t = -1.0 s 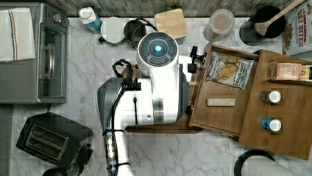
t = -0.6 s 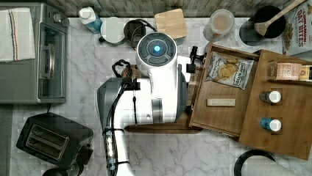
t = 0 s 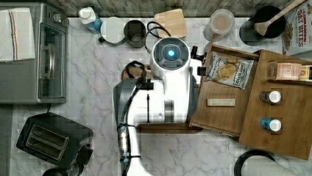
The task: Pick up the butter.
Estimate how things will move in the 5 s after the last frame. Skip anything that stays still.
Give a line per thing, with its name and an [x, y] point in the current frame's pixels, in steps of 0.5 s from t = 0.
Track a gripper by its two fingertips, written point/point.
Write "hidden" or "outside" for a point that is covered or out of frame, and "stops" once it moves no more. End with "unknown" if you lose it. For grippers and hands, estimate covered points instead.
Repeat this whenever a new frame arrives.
gripper: [169, 81]/[166, 77] [198, 82]/[196, 77] [234, 95]/[235, 75] [228, 106]/[231, 84] [228, 111]/[224, 90] [232, 112]/[229, 91] [225, 116]/[222, 96] [223, 109]/[222, 92] [224, 103]/[223, 96] [222, 114]/[221, 107] [228, 104]/[228, 100]

